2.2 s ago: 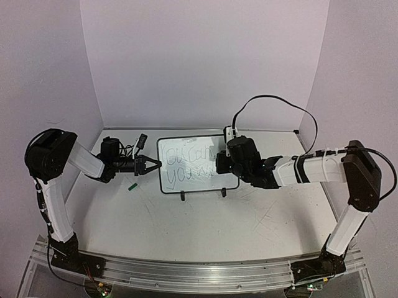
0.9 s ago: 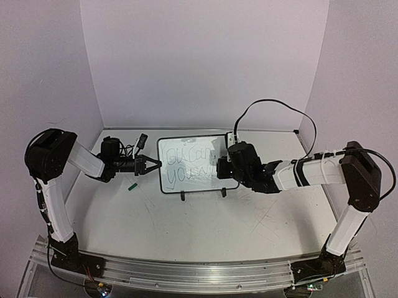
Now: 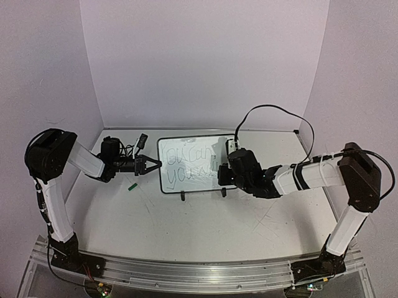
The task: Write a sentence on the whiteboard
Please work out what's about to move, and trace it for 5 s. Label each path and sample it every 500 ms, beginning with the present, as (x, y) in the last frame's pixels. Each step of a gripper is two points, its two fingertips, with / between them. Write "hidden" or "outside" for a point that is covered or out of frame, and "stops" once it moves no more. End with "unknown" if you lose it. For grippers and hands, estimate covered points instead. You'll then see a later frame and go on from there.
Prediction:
white whiteboard marker: hidden (232, 155) (228, 167) hidden hidden hidden hidden hidden (247, 141) (251, 145) (262, 151)
left gripper: (162, 163)/(162, 165) (162, 163)/(162, 165) (162, 163)/(162, 165) (162, 163)/(162, 165) (162, 163)/(162, 165) (162, 163)/(162, 165) (162, 163)/(162, 165) (162, 163)/(162, 165) (162, 163)/(162, 166) (160, 155)/(160, 158) (141, 161)/(139, 164)
right gripper: (218, 171)/(220, 168) (228, 153)/(229, 151) (225, 167)/(226, 165) (223, 172)/(224, 169) (222, 171)/(223, 169) (222, 171)/(223, 169) (224, 167)/(226, 165) (231, 156)/(233, 152) (238, 144)/(240, 140) (244, 145)/(246, 141) (254, 152)/(257, 149)

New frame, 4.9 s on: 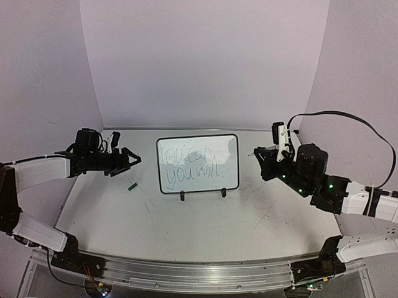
green marker cap: (132, 187) (132, 187) (132, 182) (133, 162) (143, 144) (140, 139) (140, 138) (139, 137) (137, 137) hidden hidden
white whiteboard marker: (262, 151) (265, 153) (259, 155) (230, 158) (182, 151) (163, 140) (155, 136) (153, 138) (149, 139) (146, 135) (143, 129)
left gripper: (141, 158)/(141, 161) (139, 182)/(127, 185) (136, 181)/(131, 181) (135, 160)/(133, 163) (144, 143)/(143, 145) (142, 138)/(141, 141) (142, 137)/(141, 139) (141, 136)/(140, 139) (139, 136)/(139, 139) (136, 132)/(137, 135) (133, 125)/(133, 128)
right gripper: (254, 152)/(257, 148) (257, 153)/(261, 150) (252, 155)/(255, 151) (222, 159)/(225, 154) (174, 150)/(177, 145) (155, 139)/(158, 134) (148, 135)/(151, 131) (146, 138)/(148, 133) (142, 138)/(145, 134) (138, 134)/(140, 130) (134, 128)/(136, 124)

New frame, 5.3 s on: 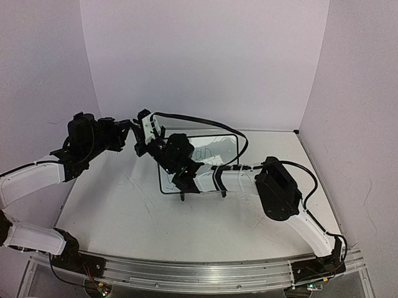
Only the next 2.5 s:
green marker cap: hidden (123, 120) (118, 136) (116, 174) (118, 193) (119, 198)
white whiteboard marker: (141, 125) (136, 124) (130, 145) (121, 187) (117, 206) (117, 211)
left gripper: (131, 120)/(131, 124) (123, 118)/(125, 122) (118, 132)/(118, 136) (118, 172)/(115, 173) (120, 192)/(116, 193) (121, 197)/(117, 197)
right gripper: (131, 124)/(134, 120) (147, 146)/(163, 136) (180, 145)/(198, 148) (223, 135)/(235, 145) (253, 129)/(260, 139) (265, 126)/(271, 137)

